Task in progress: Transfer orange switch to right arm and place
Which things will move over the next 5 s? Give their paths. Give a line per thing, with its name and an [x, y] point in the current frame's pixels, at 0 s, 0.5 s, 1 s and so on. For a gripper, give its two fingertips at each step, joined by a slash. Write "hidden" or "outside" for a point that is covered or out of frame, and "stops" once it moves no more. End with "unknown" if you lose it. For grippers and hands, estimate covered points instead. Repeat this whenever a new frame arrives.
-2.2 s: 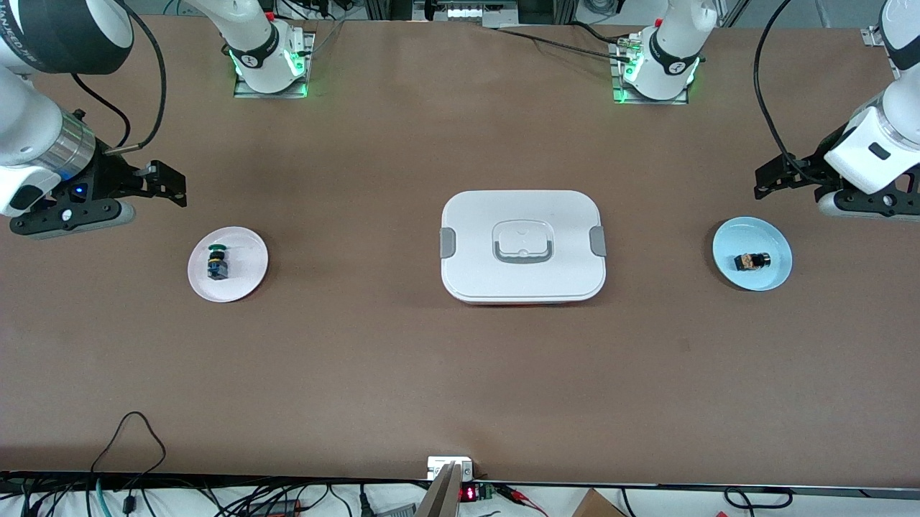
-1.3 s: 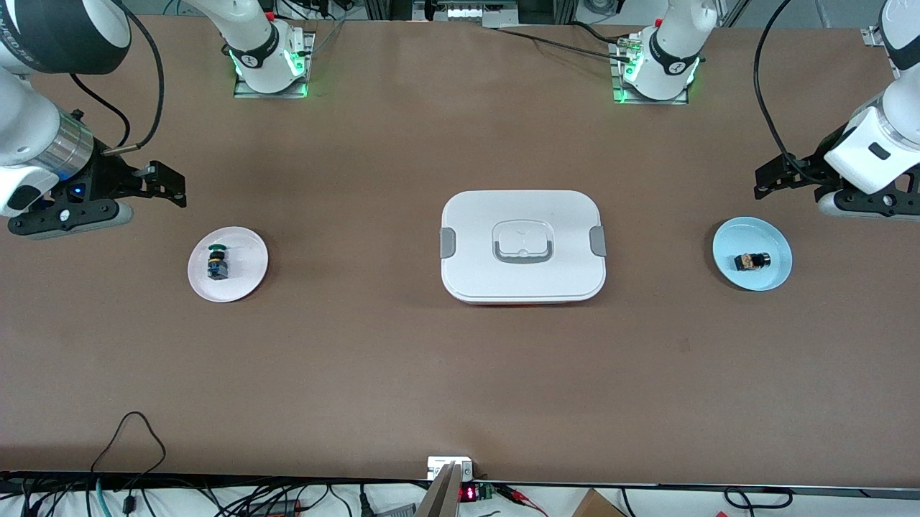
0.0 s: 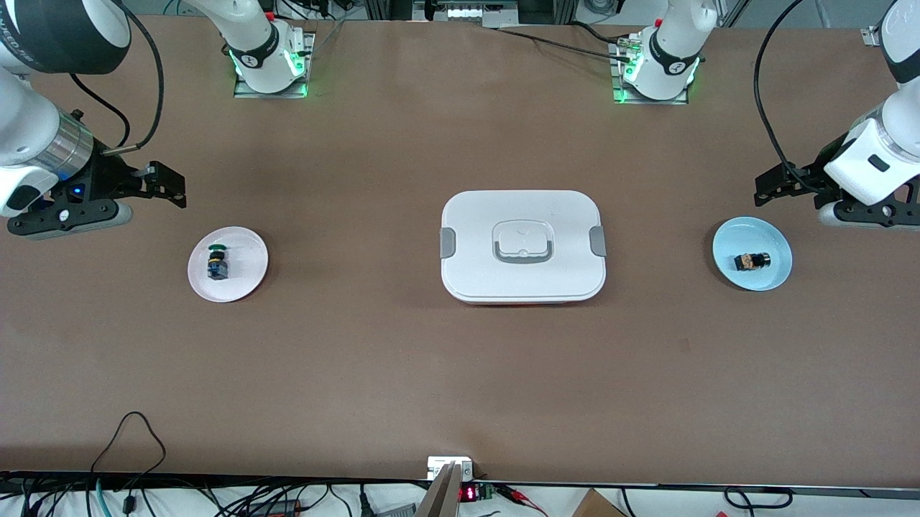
orange and black switch: [752, 261] [752, 261] [752, 261] [752, 261] [752, 261] [752, 261] [752, 261] [751, 261] [746, 263] [739, 265] [731, 267]
robot's left gripper: [757, 201]/[812, 204] [748, 209]/[801, 212] [756, 219]/[806, 218] [754, 240]/[796, 237] [741, 255]/[780, 253] [738, 259]/[774, 257] [735, 256]/[770, 254] [733, 260]/[763, 258] [734, 261]/[761, 260] [749, 261]/[777, 262] [718, 262]/[738, 272]

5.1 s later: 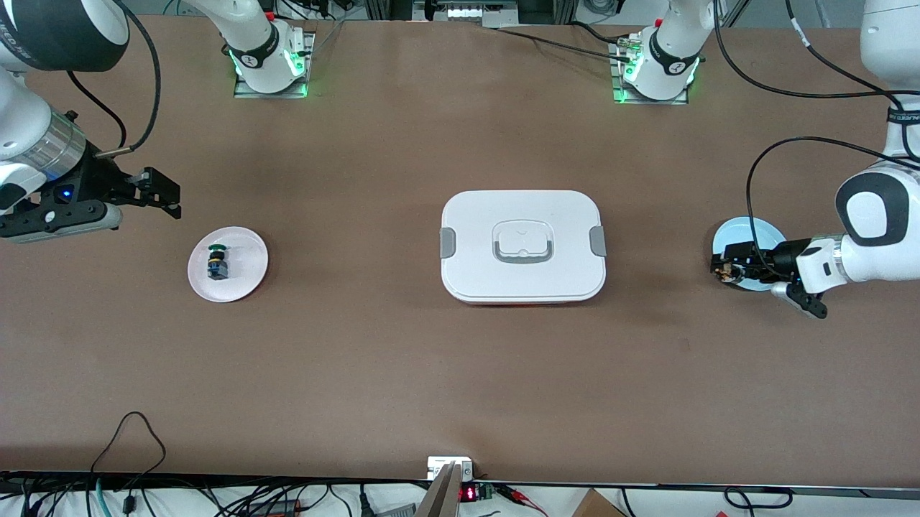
orange and black switch: [730, 267] [660, 255] [608, 245] [553, 235] [502, 218] [480, 211] [463, 209] [456, 208] stops
robot's left gripper: [712, 261]/[731, 274] [652, 239]/[655, 266] [601, 225]/[592, 258] [552, 213]/[541, 250] [498, 196]/[487, 234] [478, 188]/[468, 227] [456, 186]/[448, 226] stops
robot's right gripper: [119, 224]/[176, 214] [122, 221]/[179, 210] [181, 213]/[227, 194] [274, 211]/[297, 187] [311, 222]/[323, 214] [365, 225]/[377, 226] [419, 225]/[432, 232] [424, 219]/[435, 230] [433, 212]/[442, 225] [452, 204]/[463, 216] [456, 204]/[463, 213]

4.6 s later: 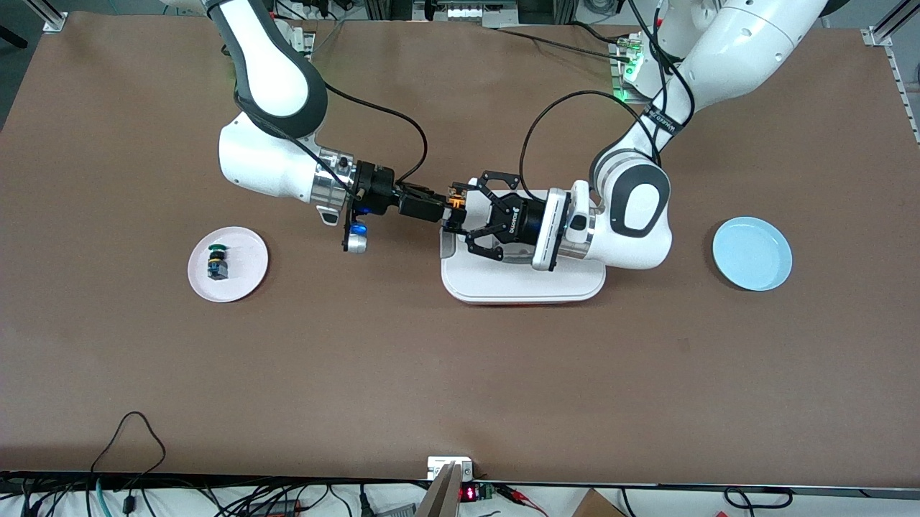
orange and black switch: [454, 208] [454, 208] [454, 208] [448, 213] [410, 222] [347, 226] [271, 236] [234, 250] [238, 255] stops
robot's left gripper: [451, 187]/[444, 226] [451, 187]/[444, 226] [451, 187]/[443, 226] [466, 190]/[457, 242] [475, 183]/[466, 236] [501, 175]/[500, 224] [566, 168]/[583, 210] [656, 206]/[690, 233] [713, 206]/[767, 214] [741, 219]/[800, 219] [756, 192]/[814, 193]
robot's right gripper: [453, 204]/[463, 215] [458, 205]/[464, 212] [459, 206]/[464, 212] [457, 207]/[462, 212] [415, 223]/[422, 226] [345, 225]/[359, 224] [261, 239]/[279, 236] [218, 261]/[237, 257] [224, 265]/[242, 263] [231, 263]/[248, 261] [227, 264]/[253, 262]

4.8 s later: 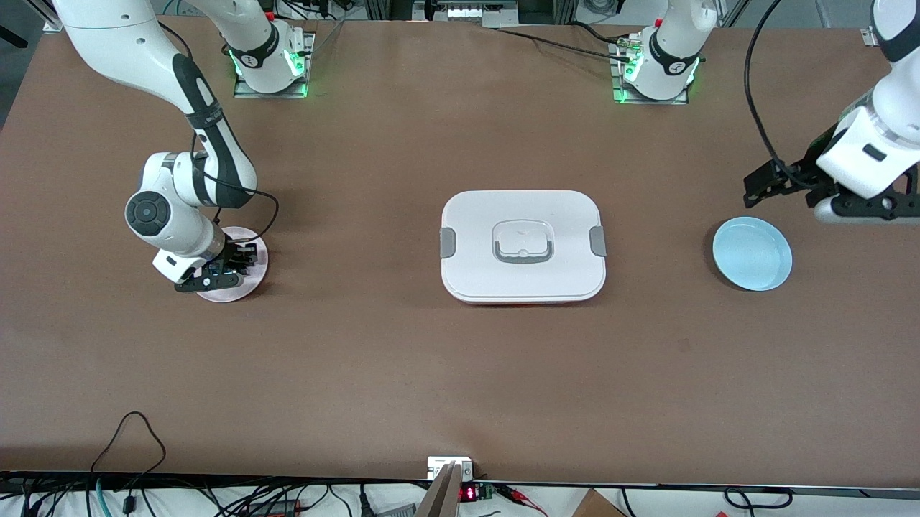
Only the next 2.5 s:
robot's right gripper: [231, 264]/[250, 262] [212, 269]/[251, 264] [161, 258]/[209, 251] [120, 199]/[178, 188] [130, 202]/[186, 190] [129, 203]/[184, 192]

